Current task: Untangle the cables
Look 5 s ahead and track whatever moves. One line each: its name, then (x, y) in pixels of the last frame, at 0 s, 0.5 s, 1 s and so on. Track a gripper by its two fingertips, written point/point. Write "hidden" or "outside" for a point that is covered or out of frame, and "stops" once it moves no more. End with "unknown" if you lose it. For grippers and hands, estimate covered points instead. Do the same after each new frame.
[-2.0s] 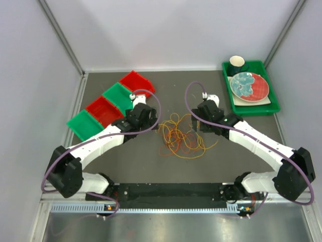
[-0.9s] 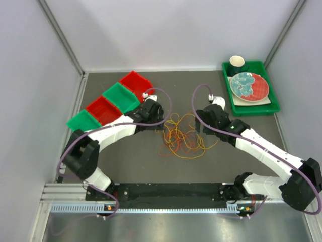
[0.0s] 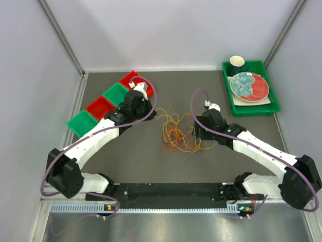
yellow cable: (172, 127) (172, 127) (169, 119) (165, 112) (157, 111) (157, 113) (157, 113) (157, 112) (153, 105) (148, 101) (148, 101)
yellow cable: (187, 139) (187, 139) (185, 131) (182, 123) (174, 117) (176, 121) (176, 121) (176, 121) (172, 116) (165, 115) (165, 115)
orange cable: (177, 135) (177, 135) (176, 130) (175, 125) (174, 119) (175, 123) (175, 123) (175, 122) (173, 121) (168, 120) (168, 120)
orange cable: (180, 139) (180, 139) (180, 135) (179, 131) (179, 124) (180, 128) (180, 128) (179, 128) (177, 127) (170, 125) (170, 126)
thin pink cable: (181, 137) (181, 137) (181, 134) (180, 130) (177, 125) (178, 127) (178, 127) (177, 126) (175, 124) (168, 123) (168, 123)
thin dark cable: (183, 136) (183, 136) (181, 132) (179, 127) (177, 121) (178, 124) (178, 124) (177, 123) (175, 121) (169, 120) (169, 120)
robot's left gripper: (156, 114)/(156, 114) (157, 114)/(157, 114) (158, 109)/(158, 109) (146, 83)/(146, 83) (139, 91)/(139, 91) (141, 92)/(141, 92) (140, 93)/(140, 93) (137, 94)/(137, 94) (129, 65)/(129, 65) (134, 64)/(134, 64) (134, 65)/(134, 65)
robot's right gripper: (193, 133)/(204, 134) (197, 139)/(203, 139) (198, 132)/(198, 132) (213, 102)/(213, 102) (204, 123)/(216, 125) (177, 117)/(185, 117) (169, 108)/(180, 107) (179, 112)/(179, 112) (199, 120)/(201, 120) (167, 108)/(180, 105) (163, 112)/(172, 109)

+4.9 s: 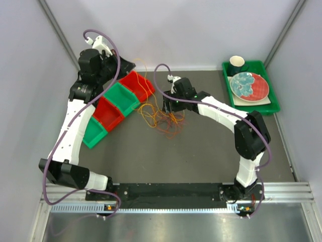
yellow cable: (148, 101) (148, 101) (149, 99) (153, 89) (142, 89) (143, 101) (143, 107) (143, 108) (143, 108) (144, 100) (138, 87)
yellow cable: (165, 115) (165, 115) (168, 115) (177, 113) (173, 116) (171, 117) (168, 123) (168, 123) (168, 123) (171, 123) (175, 122)
orange cable: (168, 120) (168, 120) (169, 119) (174, 118) (175, 122) (177, 123) (177, 126) (177, 126) (177, 126) (178, 124) (179, 122)
orange cable: (170, 126) (170, 126) (171, 125) (178, 125) (183, 128) (184, 128) (181, 129) (181, 129) (181, 129) (184, 129) (187, 130)
thin pink cable: (168, 123) (168, 123) (169, 122) (176, 122) (176, 125) (178, 125) (178, 127) (178, 127) (178, 127) (180, 126) (183, 125)
thin dark cable: (169, 120) (169, 120) (170, 120) (178, 120) (178, 123) (180, 124) (180, 125) (180, 125) (180, 125) (185, 127) (192, 130)
robot's left gripper: (134, 65)/(134, 65) (134, 65)/(134, 65) (135, 66)/(135, 66) (127, 41)/(127, 41) (92, 35)/(92, 35) (122, 67)/(122, 67) (120, 70)/(120, 70) (120, 71)/(120, 71) (120, 71)/(120, 71) (116, 66)/(116, 66) (97, 34)/(97, 34)
robot's right gripper: (163, 110)/(172, 108) (165, 112)/(170, 111) (169, 113)/(169, 113) (204, 116)/(204, 116) (210, 127)/(210, 127) (196, 119)/(208, 120) (165, 116)/(177, 113) (157, 111)/(170, 109) (155, 112)/(167, 115) (170, 114)/(170, 114) (196, 127)/(196, 127)

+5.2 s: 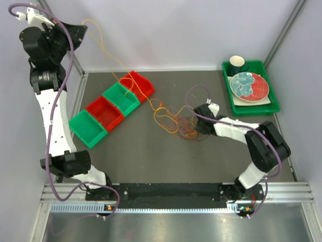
yellow cable: (127, 78) (135, 89) (140, 93) (140, 92) (140, 90) (139, 88) (139, 87) (130, 80) (114, 73) (107, 70) (114, 66)
yellow cable: (176, 121) (177, 123) (178, 123) (180, 123) (182, 124) (186, 127) (190, 129) stops
orange cable: (179, 121) (180, 123) (181, 123) (183, 124) (184, 124) (186, 126) (189, 128) (192, 129) stops
orange cable: (188, 130) (189, 130) (190, 130) (192, 130) (192, 130) (194, 132) (196, 134) (197, 135) stops
thin pink cable: (183, 124) (184, 125) (185, 126) (187, 127) (189, 127) (191, 129) (193, 131) stops
thin dark cable: (193, 130) (195, 130) (195, 130) (195, 130) (196, 130) (199, 132) (201, 133) stops
robot's left gripper: (86, 26)/(86, 26) (105, 53)/(105, 53) (122, 55)/(122, 55) (121, 55)/(121, 55) (117, 49)/(117, 49) (118, 51)/(118, 51) (115, 50)/(115, 50) (99, 39)/(99, 39) (85, 40)/(85, 40) (93, 41)/(93, 41) (87, 18)/(87, 18)
robot's right gripper: (199, 129)/(199, 129) (196, 123)/(201, 124) (168, 108)/(182, 108) (159, 107)/(159, 107) (177, 113)/(178, 113) (157, 105)/(166, 105) (172, 118)/(172, 118) (196, 126)/(196, 126) (203, 127)/(203, 127) (201, 123)/(201, 123) (198, 124)/(198, 124)

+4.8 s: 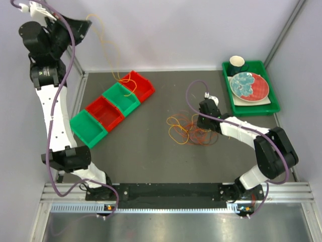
yellow cable: (113, 62) (118, 74) (113, 74) (116, 80) (123, 89) (122, 93) (122, 97) (121, 98) (120, 98) stops
robot's left gripper: (89, 22)/(89, 22) (93, 32)/(93, 32) (94, 41)/(94, 41) (98, 57)/(98, 57) (120, 69)/(120, 69) (119, 95)/(119, 95) (121, 95)/(121, 95) (112, 94)/(121, 91) (119, 88)/(129, 85) (154, 109)/(162, 108) (162, 121)/(167, 122)
robot's right gripper: (199, 124)/(199, 124) (197, 124)/(197, 124) (197, 125)/(197, 125) (196, 126)/(196, 126) (194, 127)/(194, 127) (194, 128)/(194, 128) (193, 129)/(193, 129) (192, 129)/(192, 129) (190, 126)/(197, 127) (190, 121)/(202, 123) (189, 122)/(201, 123)

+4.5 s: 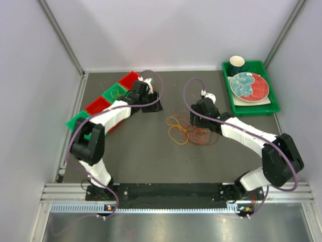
yellow cable: (191, 130) (191, 130) (191, 130) (190, 128) (188, 125) (187, 124) (187, 124) (185, 123) (165, 113) (159, 108) (160, 107)
orange cable: (194, 130) (194, 130) (194, 130) (194, 130) (194, 129) (194, 129) (194, 128) (193, 125) (192, 105) (204, 91) (222, 82)
orange cable: (198, 135) (198, 135) (198, 135) (198, 135) (198, 134) (198, 134) (198, 134) (197, 134) (180, 128) (173, 125) (172, 124)
thin pink cable: (194, 132) (194, 132) (194, 132) (194, 132) (194, 132) (194, 132) (194, 132) (193, 131) (176, 124) (168, 121) (168, 119)
thin dark cable: (203, 134) (203, 134) (203, 134) (203, 134) (203, 133) (203, 133) (203, 133) (201, 132) (181, 124) (174, 121) (174, 120)
robot's left gripper: (155, 110)/(163, 109) (162, 121)/(168, 122) (166, 122)/(169, 123) (168, 120)/(168, 120) (160, 115)/(160, 115) (160, 117)/(160, 117) (160, 117)/(160, 117) (159, 117)/(159, 117) (128, 101)/(128, 101) (124, 98)/(124, 98) (130, 87)/(130, 87)
robot's right gripper: (190, 121)/(202, 123) (189, 122)/(201, 123) (189, 122)/(200, 124) (188, 123)/(199, 124) (177, 115)/(188, 116) (178, 114)/(186, 113) (177, 114)/(181, 113) (181, 111)/(181, 111) (208, 94)/(208, 94) (228, 64)/(228, 64) (232, 49)/(232, 49)

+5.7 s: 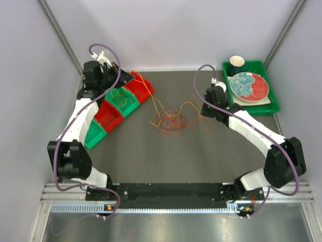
orange cable: (202, 116) (213, 112) (214, 135) (212, 136) stops
robot's right gripper: (204, 110)/(204, 110) (221, 97)/(221, 97) (208, 116)/(223, 119) (176, 109)/(189, 110) (166, 110)/(175, 111) (172, 109)/(172, 109) (173, 109)/(177, 109) (168, 105)/(173, 104) (168, 109)/(174, 108) (172, 113)/(177, 112) (168, 112)/(173, 111)

